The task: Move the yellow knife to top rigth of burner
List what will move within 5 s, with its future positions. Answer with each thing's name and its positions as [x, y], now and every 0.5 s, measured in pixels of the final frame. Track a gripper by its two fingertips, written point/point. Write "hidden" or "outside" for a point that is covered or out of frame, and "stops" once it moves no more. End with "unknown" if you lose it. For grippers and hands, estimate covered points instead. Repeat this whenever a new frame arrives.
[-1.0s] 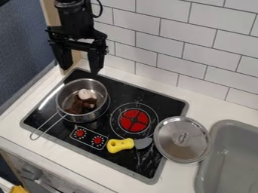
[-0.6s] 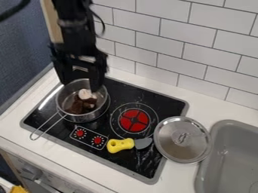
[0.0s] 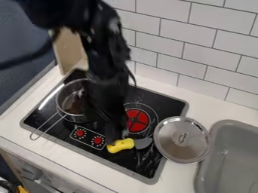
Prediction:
yellow-handled toy knife: [129, 145] [129, 145] [129, 145] [118, 135] [117, 106] [126, 85] [143, 92] [161, 100] [163, 102] [161, 103] [160, 104]
black robot gripper: [93, 124]/[112, 145] [110, 138]/[117, 163] [119, 145]/[118, 166] [107, 138]/[106, 156] [101, 108]/[112, 120] [118, 97]/[137, 98] [137, 104]/[156, 102] [158, 113]/[176, 110] [163, 112]/[184, 106] [164, 108]/[189, 99] [165, 106]/[192, 95]

